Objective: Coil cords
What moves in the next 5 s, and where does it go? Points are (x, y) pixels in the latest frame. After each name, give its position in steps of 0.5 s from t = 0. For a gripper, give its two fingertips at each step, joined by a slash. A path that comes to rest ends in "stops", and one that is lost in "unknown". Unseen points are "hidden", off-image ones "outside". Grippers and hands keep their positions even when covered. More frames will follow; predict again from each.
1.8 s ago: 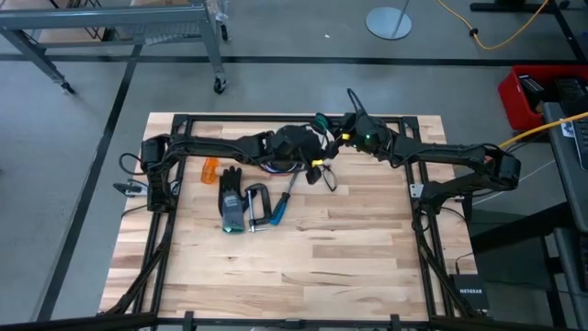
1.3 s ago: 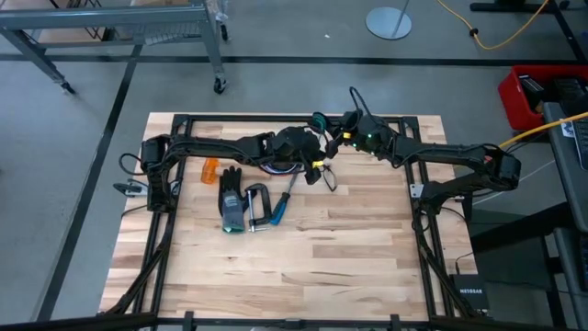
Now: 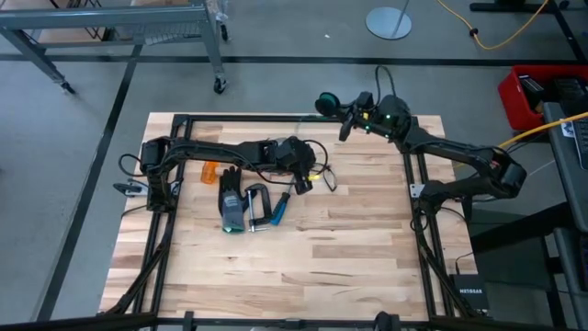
black spool of green wire: (327, 104) (342, 103) (350, 110) (356, 109) (355, 109) (355, 112) (351, 114) (346, 117) (351, 124) (363, 141) (371, 152)
robot's left gripper: (313, 165)/(313, 165) (310, 165)/(310, 165) (316, 157)/(316, 157) (301, 150)/(301, 150) (326, 152)/(327, 156) (345, 152)/(347, 159) (352, 151)/(354, 158) (353, 154)/(353, 158) (349, 156)/(349, 156) (342, 156)/(343, 156) (341, 151)/(341, 151)
robot's right gripper: (329, 106)/(329, 106) (343, 104)/(343, 104) (352, 111)/(352, 111) (357, 110)/(357, 109) (356, 110)/(356, 110) (355, 113)/(355, 113) (351, 114)/(351, 114) (346, 117)/(346, 116) (350, 118)/(350, 118) (366, 140)/(366, 140) (378, 155)/(378, 155)

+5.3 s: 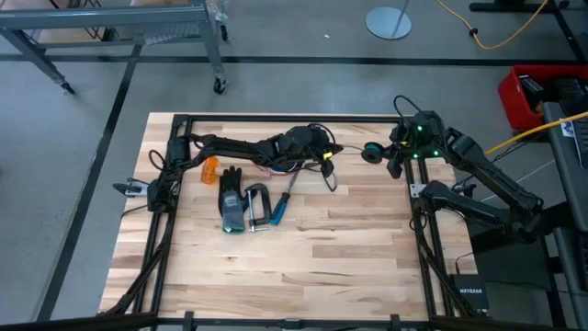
black spool of green wire: (373, 153) (368, 149) (358, 143) (343, 139) (339, 128) (341, 122) (348, 125) (355, 127) (359, 133) (360, 145) (361, 157)
robot's right gripper: (377, 154)/(377, 154) (374, 153)/(374, 153) (365, 147)/(365, 147) (349, 142)/(349, 142) (339, 127)/(339, 127) (346, 120)/(346, 120) (351, 118)/(351, 118) (358, 123)/(359, 123) (365, 141)/(365, 141) (366, 162)/(366, 162) (365, 165)/(365, 165)

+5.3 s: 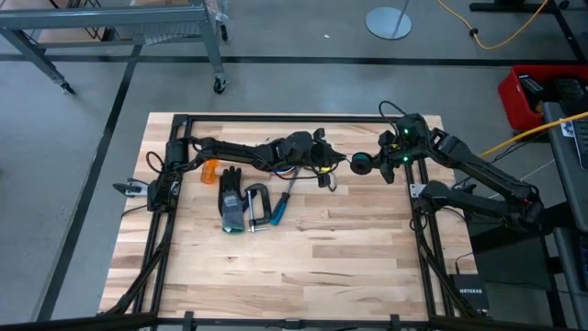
black spool of green wire: (361, 164) (361, 164) (361, 165) (360, 162) (356, 156) (358, 127) (351, 106) (342, 105) (336, 109) stops
robot's left gripper: (346, 156)/(346, 156) (346, 154)/(346, 156) (350, 154)/(351, 157) (353, 150)/(354, 153) (351, 138)/(352, 141) (347, 140)/(348, 143) (347, 143)/(349, 150) stops
robot's right gripper: (365, 166)/(365, 166) (365, 167)/(365, 167) (365, 167)/(365, 167) (362, 162)/(362, 162) (360, 159)/(360, 159) (363, 131)/(364, 130) (354, 107)/(354, 107) (343, 102)/(343, 102) (334, 108)/(334, 108) stops

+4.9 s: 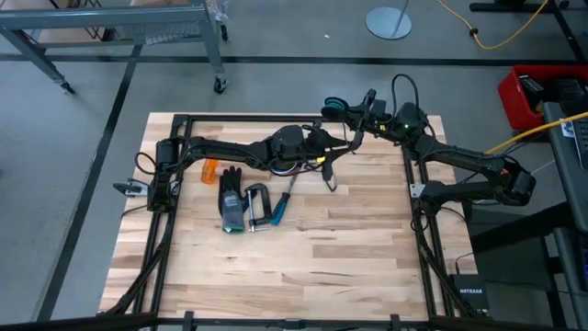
black spool of green wire: (334, 109) (340, 114) (352, 137) (352, 158) (347, 163) (347, 164) (347, 163) (346, 162) (342, 157) (324, 136) (306, 115)
robot's left gripper: (350, 143)/(351, 148) (347, 148)/(347, 148) (330, 150)/(330, 150) (336, 150)/(336, 150) (338, 155)/(338, 155) (338, 155)/(338, 156) (338, 153)/(338, 156) (338, 152)/(338, 156) (339, 154)/(339, 155) (335, 145)/(335, 145) (310, 116)/(310, 116)
robot's right gripper: (335, 107)/(335, 107) (337, 109)/(337, 109) (357, 138)/(357, 138) (355, 159)/(355, 159) (349, 163)/(349, 163) (349, 164)/(349, 164) (349, 164)/(349, 164) (347, 163)/(347, 162) (346, 160)/(346, 159) (350, 153)/(350, 151) (374, 135)/(375, 133)

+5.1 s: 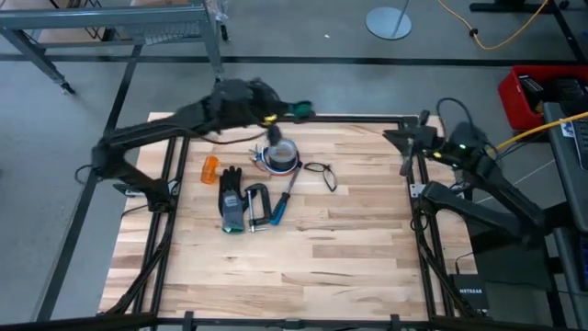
black spool of green wire: (302, 111) (267, 145) (257, 169) (286, 178) (314, 188) (308, 193) (302, 197) (303, 198) (301, 204) (299, 209) (305, 209)
robot's left gripper: (297, 109)/(297, 109) (230, 130)/(230, 130) (260, 174)/(260, 174) (287, 191)/(287, 191) (308, 190)/(308, 190) (305, 195)/(305, 195) (293, 199)/(293, 199) (291, 199)/(294, 198) (288, 213)/(290, 212) stops
robot's right gripper: (380, 135)/(381, 132) (400, 138)/(402, 136) (399, 143)/(400, 141) (399, 144)/(400, 141) (399, 144)/(400, 141) (397, 147)/(398, 145) stops

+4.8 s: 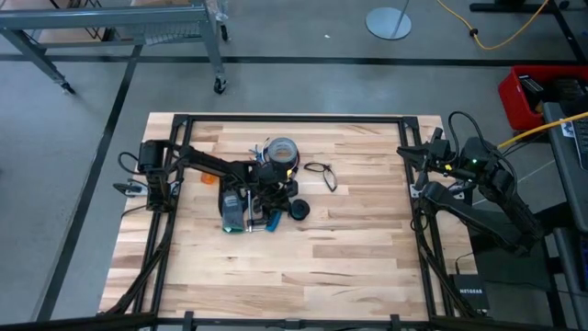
black spool of green wire: (299, 210) (315, 207) stops
robot's left gripper: (287, 212)/(290, 211) (284, 208)/(290, 206) (286, 213)/(290, 212) (308, 196)/(309, 196) (297, 165)/(297, 165) (266, 151)/(266, 151) (235, 161)/(235, 162) (233, 174)/(233, 174) (233, 182)/(233, 183) (234, 197)/(234, 198) (234, 197)/(234, 198)
robot's right gripper: (396, 152)/(397, 149) (396, 152)/(397, 149) (396, 152)/(397, 149) (396, 151)/(397, 149) (396, 151)/(397, 148) (396, 151)/(397, 148) (401, 154)/(402, 152) (414, 162)/(415, 160) (414, 164)/(414, 161) (417, 176)/(417, 173) (454, 186)/(454, 183)

